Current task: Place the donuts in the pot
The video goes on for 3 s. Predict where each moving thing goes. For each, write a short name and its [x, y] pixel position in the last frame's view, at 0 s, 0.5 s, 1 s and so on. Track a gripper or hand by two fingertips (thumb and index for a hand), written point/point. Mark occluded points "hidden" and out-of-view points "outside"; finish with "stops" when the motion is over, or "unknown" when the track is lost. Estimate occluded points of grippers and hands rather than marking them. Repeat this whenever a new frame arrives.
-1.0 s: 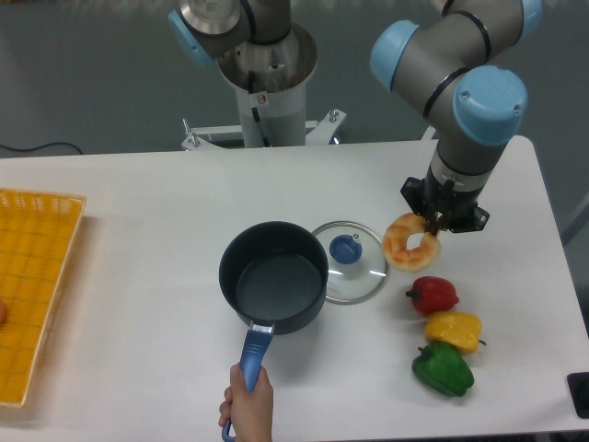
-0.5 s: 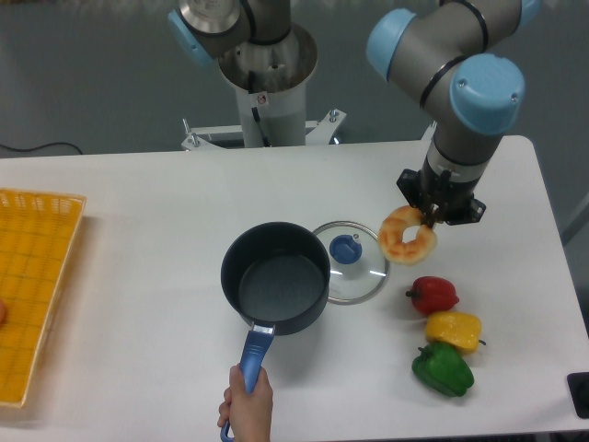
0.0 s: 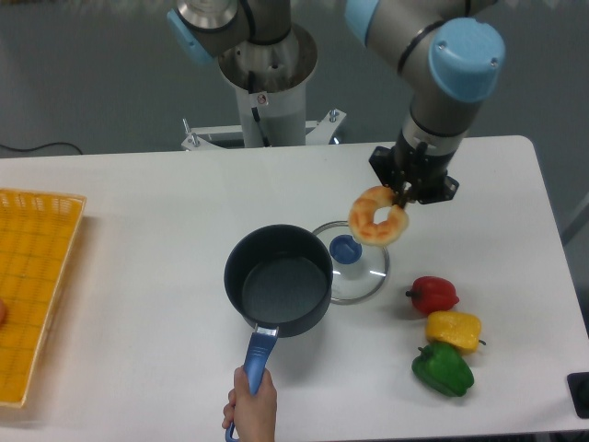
glazed donut: [378, 216] [338, 223] [309, 250] [293, 268] [308, 287] [301, 299] [278, 306]
dark pot with blue handle: [277, 288] [277, 288] [286, 288] [289, 289] [286, 292] [275, 301] [253, 308]
human hand: [267, 371]/[238, 369] [267, 371]/[238, 369] [273, 370]/[245, 367] [276, 370]/[248, 367] [274, 373]/[246, 370] [268, 385]/[242, 383] [245, 388]/[219, 387]
gripper: [404, 202]/[399, 200] [361, 208]/[355, 206] [328, 232]/[322, 229] [315, 254]/[309, 252] [330, 265]/[295, 254] [340, 267]/[288, 249] [364, 254]/[312, 234]

